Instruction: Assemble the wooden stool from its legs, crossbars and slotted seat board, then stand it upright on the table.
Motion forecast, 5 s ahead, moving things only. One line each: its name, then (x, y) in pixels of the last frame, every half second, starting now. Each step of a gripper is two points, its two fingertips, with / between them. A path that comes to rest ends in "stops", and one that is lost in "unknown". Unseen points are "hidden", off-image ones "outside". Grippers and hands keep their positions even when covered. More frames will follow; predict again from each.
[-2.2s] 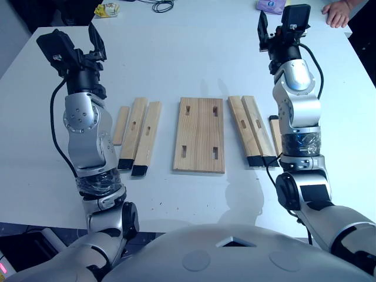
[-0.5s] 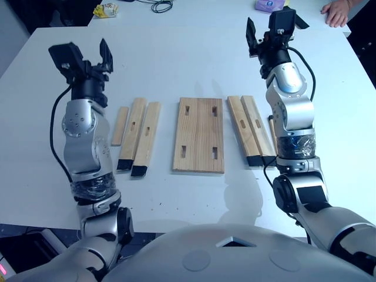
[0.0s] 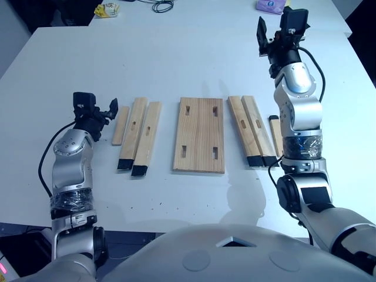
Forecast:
plain wooden crossbar: (120, 126) (120, 126) (120, 125) (120, 125) (118, 124) (134, 91) (153, 49) (171, 27) (180, 39) (187, 42) (191, 37)
left gripper: (85, 100)/(116, 98) (100, 115)/(126, 115) (104, 122)/(127, 126) (107, 125)/(126, 131) (111, 125)/(122, 130) (126, 97)/(136, 102) (143, 61)/(155, 67) (160, 41)/(173, 48) (170, 51)/(182, 58) (177, 53)/(189, 61) (179, 48)/(192, 55)
right gripper: (260, 16)/(287, 6) (261, 16)/(288, 6) (265, 21)/(292, 15) (268, 25)/(295, 22) (269, 27)/(296, 24) (242, 33)/(263, 32) (208, 39)/(221, 41) (182, 35)/(190, 42) (181, 25)/(189, 33) (179, 23)/(187, 30) (181, 16)/(189, 23)

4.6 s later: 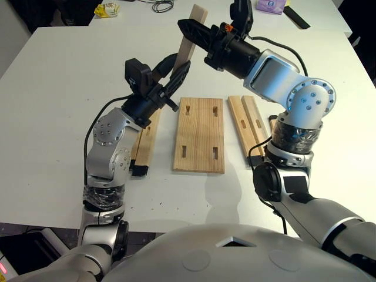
plain wooden crossbar: (189, 42) (192, 36) (181, 42) (236, 54) (273, 62) (269, 77) (266, 91) (262, 102) (259, 102) (261, 99) (264, 99)
left gripper: (178, 53)/(190, 61) (180, 47)/(192, 54) (170, 55)/(199, 65) (152, 58)/(176, 66) (115, 53)/(137, 57) (103, 63)/(126, 63) (92, 72)/(115, 69) (91, 75)/(114, 72) (91, 73)/(114, 71) (92, 70)/(115, 68) (93, 67)/(115, 66)
right gripper: (178, 22)/(187, 29) (182, 14)/(189, 21) (172, 18)/(179, 23) (230, 35)/(240, 38) (270, 46)/(280, 48) (263, 63)/(272, 62) (257, 79)/(264, 76) (254, 91)/(261, 88) (251, 90)/(258, 87) (254, 87)/(261, 84) (258, 86)/(267, 84)

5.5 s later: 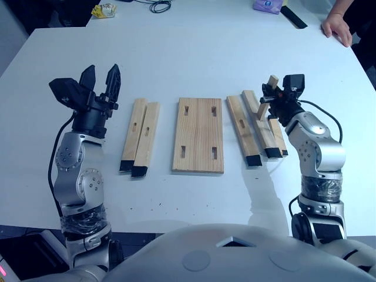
plain wooden crossbar: (267, 98) (271, 105) (275, 107) (281, 107) (282, 108) (281, 109) (279, 109) (278, 109) (281, 109) (283, 111) (285, 112)
wooden leg with black tip: (261, 124) (263, 128) (266, 129) (268, 130) (270, 131) (270, 131) stops
left gripper: (93, 65)/(116, 64) (98, 65)/(120, 64) (98, 60)/(120, 60) (99, 59)/(121, 59) (96, 61)/(118, 61) (97, 67)/(119, 67) (99, 74)/(120, 73) (102, 80)/(123, 79) (103, 77)/(125, 76) (105, 81)/(125, 79) (106, 83)/(125, 81)
right gripper: (263, 85)/(272, 84) (267, 91)/(276, 90) (272, 94)/(280, 92) (268, 112)/(281, 111) (263, 121)/(280, 119) (265, 105)/(283, 99) (269, 83)/(287, 72) (263, 62)/(280, 49) (273, 40)/(293, 36) (267, 59)/(286, 52) (265, 56)/(285, 50)

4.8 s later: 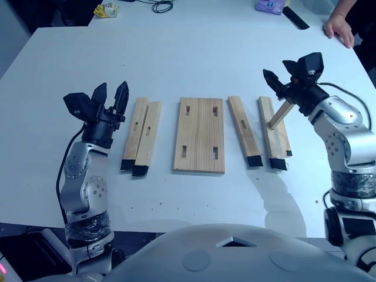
plain wooden crossbar: (284, 112) (286, 113) (280, 113) (280, 113) (281, 113) (282, 113) (282, 113) (280, 112) (276, 112) (281, 112) (284, 112)
left gripper: (106, 83)/(126, 81) (105, 82)/(125, 80) (95, 80)/(115, 76) (86, 89)/(105, 83) (85, 97)/(105, 90) (78, 105)/(98, 97) (63, 119)/(82, 108) (53, 129)/(71, 116) (60, 127)/(77, 114) (63, 131)/(80, 119) (64, 135)/(81, 122)
right gripper: (263, 70)/(283, 61) (269, 35)/(288, 33) (287, 41)/(304, 31) (301, 86)/(312, 71) (295, 75)/(307, 61) (284, 37)/(300, 33) (277, 24)/(287, 14) (292, 52)/(304, 33) (288, 58)/(303, 44) (310, 79)/(320, 62) (308, 113)/(305, 95)

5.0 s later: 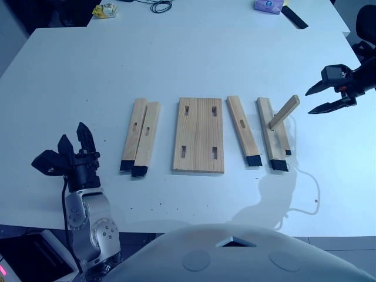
plain wooden crossbar: (284, 112) (284, 112) (284, 113) (280, 112) (278, 111) (278, 109) (270, 98) (268, 96) stops
wooden leg with black tip: (272, 134) (272, 134) (272, 135) (269, 133) (267, 132) (266, 131) (259, 121) stops
left gripper: (64, 135)/(81, 122) (66, 127)/(83, 116) (68, 127)/(85, 116) (68, 124)/(86, 113) (70, 120)/(87, 110) (72, 114)/(90, 106) (73, 106)/(90, 97) (74, 102)/(92, 94) (77, 99)/(95, 91) stops
right gripper: (308, 113)/(305, 95) (295, 149)/(295, 135) (274, 154)/(282, 143) (265, 144)/(276, 135) (259, 138)/(273, 130) (256, 137)/(271, 131) (249, 128)/(265, 122) (249, 115)/(266, 110) (257, 121)/(274, 117) (247, 124)/(264, 120) (251, 122)/(265, 119)

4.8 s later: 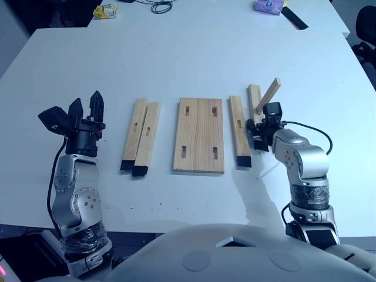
plain wooden crossbar: (268, 96) (268, 96) (281, 57) (268, 30) (247, 17) (232, 23) (223, 31) (220, 34) (220, 39) (216, 50) (206, 75)
wooden leg with black tip: (257, 118) (259, 118) (260, 81) (235, 55) (212, 46) (194, 57) (178, 63) (176, 64) (177, 69) (174, 75) (168, 86)
left gripper: (79, 98)/(97, 90) (78, 95)/(96, 88) (92, 75)/(109, 68) (139, 59)/(151, 54) (172, 47)/(174, 37) (184, 48)/(184, 34) (191, 60)/(193, 41) (188, 57)/(190, 43) (188, 59)/(190, 48) (187, 67)/(189, 58) (182, 82)/(187, 83)
right gripper: (248, 121)/(263, 118) (254, 123)/(267, 120) (254, 90)/(269, 87) (235, 72)/(247, 69) (215, 66)/(226, 64) (203, 79)/(215, 72) (195, 91)/(207, 82) (194, 93)/(205, 84) (192, 98)/(203, 87) (196, 102)/(202, 91) (215, 99)/(217, 89)

